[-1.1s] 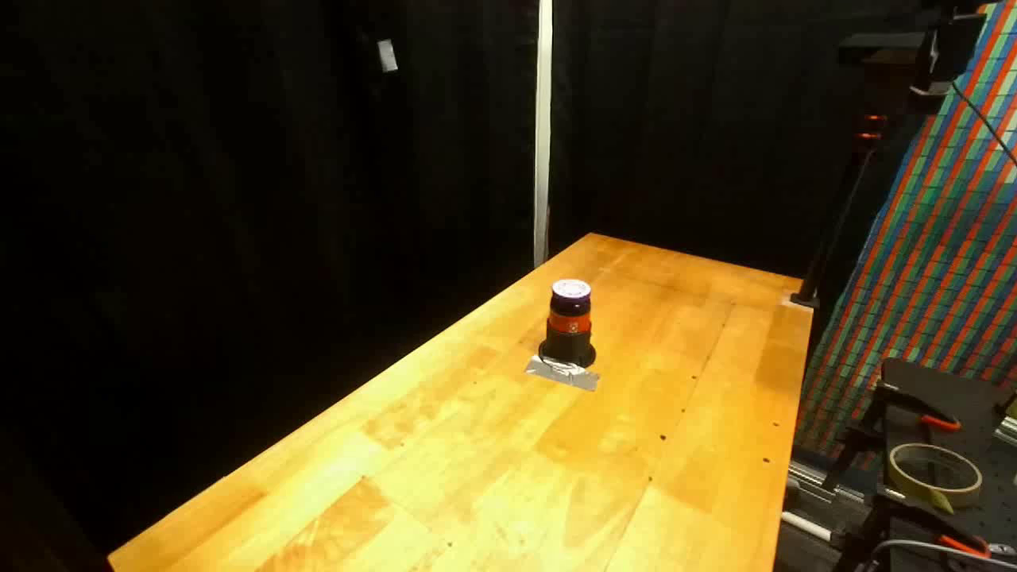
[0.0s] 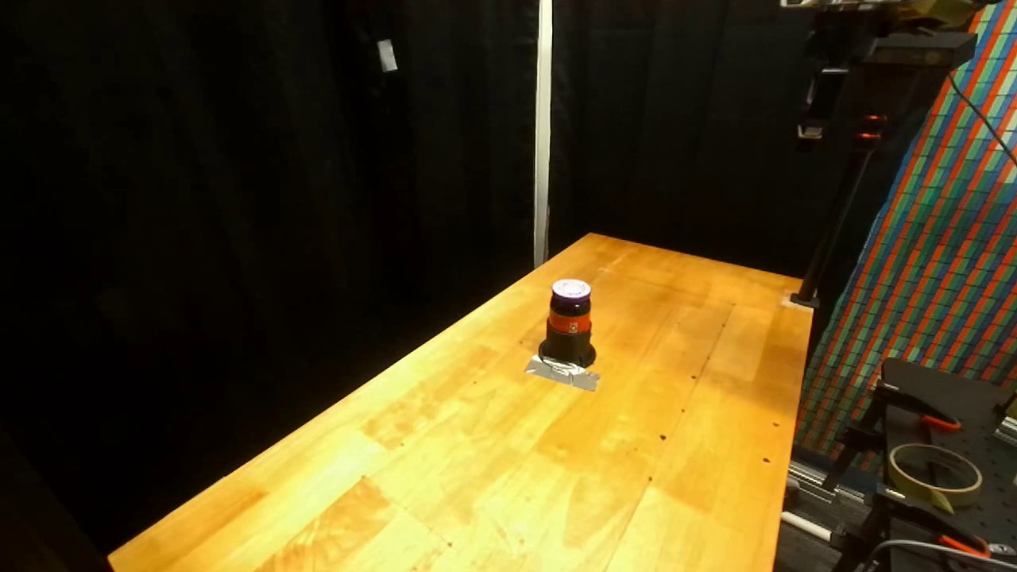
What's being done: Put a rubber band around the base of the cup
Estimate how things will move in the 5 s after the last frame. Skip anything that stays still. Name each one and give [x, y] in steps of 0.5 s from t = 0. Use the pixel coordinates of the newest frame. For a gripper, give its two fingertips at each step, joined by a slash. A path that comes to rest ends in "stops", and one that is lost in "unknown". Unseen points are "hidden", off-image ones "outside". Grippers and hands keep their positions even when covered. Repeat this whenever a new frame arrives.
rubber band: [806, 140] [706, 176] [625, 215] [577, 254] [552, 275] [554, 295] [567, 301] [572, 303] [575, 304] stops
gripper: [807, 138]/[809, 152] [707, 183]/[702, 197] [631, 218]/[621, 234] [588, 247]/[572, 264] [563, 267]/[543, 286] [564, 289]/[545, 311] [580, 291]/[565, 316] [587, 291]/[574, 318] [597, 292]/[586, 320] [609, 299]/[599, 327] [602, 305]/[596, 321]

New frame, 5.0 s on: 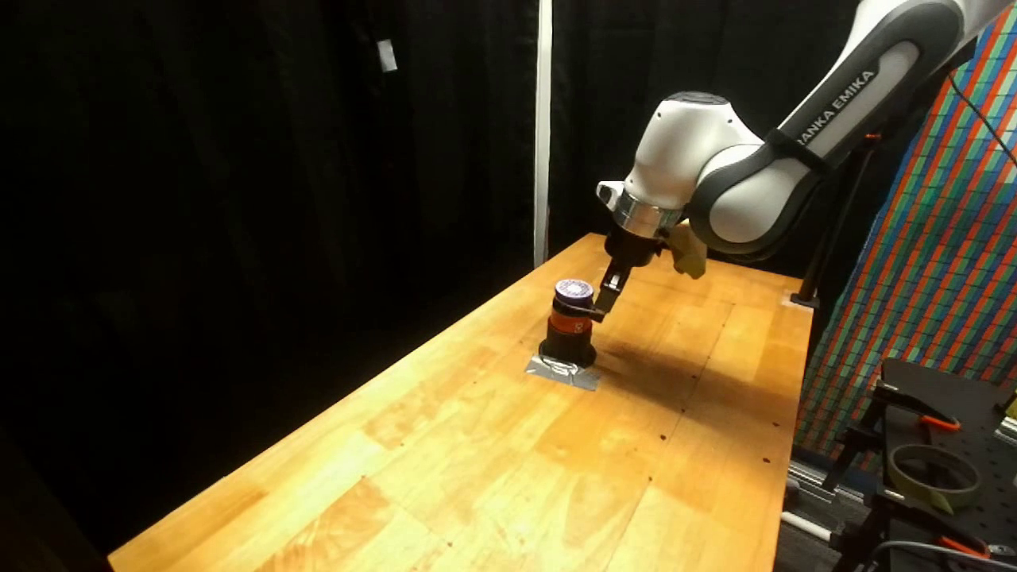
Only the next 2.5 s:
gripper: [602, 305]/[596, 321] [610, 300]/[608, 305] [624, 284]/[621, 290] [644, 274]/[640, 281] [656, 283]/[650, 293] [720, 275]/[712, 302]

